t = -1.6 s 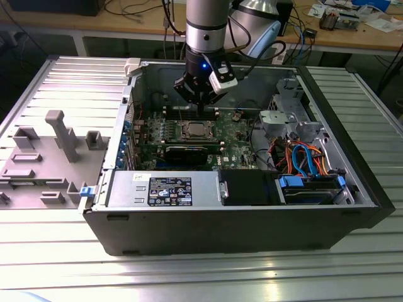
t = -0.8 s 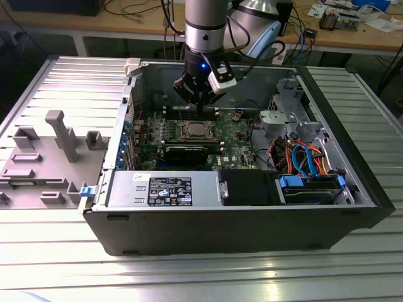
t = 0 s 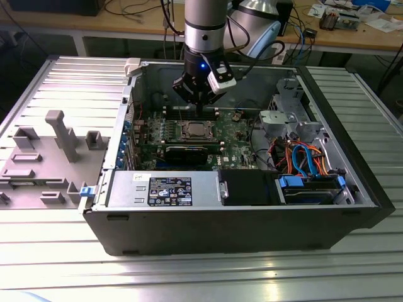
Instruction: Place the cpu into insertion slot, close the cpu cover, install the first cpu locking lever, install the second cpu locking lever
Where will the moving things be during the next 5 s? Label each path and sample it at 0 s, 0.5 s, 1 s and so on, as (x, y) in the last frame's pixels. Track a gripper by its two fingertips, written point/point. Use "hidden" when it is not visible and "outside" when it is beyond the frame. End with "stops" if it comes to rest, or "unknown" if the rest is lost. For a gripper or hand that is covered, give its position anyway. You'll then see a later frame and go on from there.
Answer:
gripper: (199, 115)/(199, 115) (198, 115)/(198, 115) (194, 115)/(194, 115) (192, 115)/(192, 115) stops

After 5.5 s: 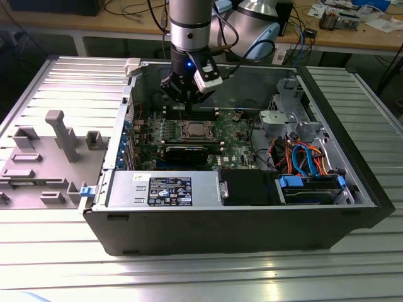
gripper: (189, 115)/(189, 115) (189, 115)/(188, 115) (183, 115)/(183, 115) (179, 115)/(179, 115) (175, 115)/(175, 115) (174, 114)/(174, 114) (174, 114)/(174, 114) (174, 113)/(174, 113) (174, 111)/(174, 111) stops

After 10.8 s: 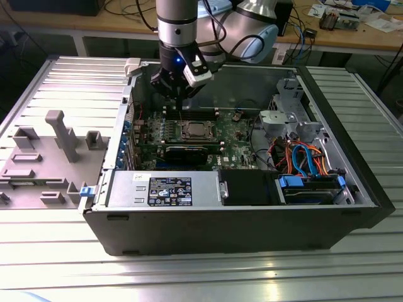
metal CPU locking lever: (180, 115) (180, 115) (180, 115) (180, 115) (180, 114) (181, 114) (182, 114) (183, 113) (194, 116) stops

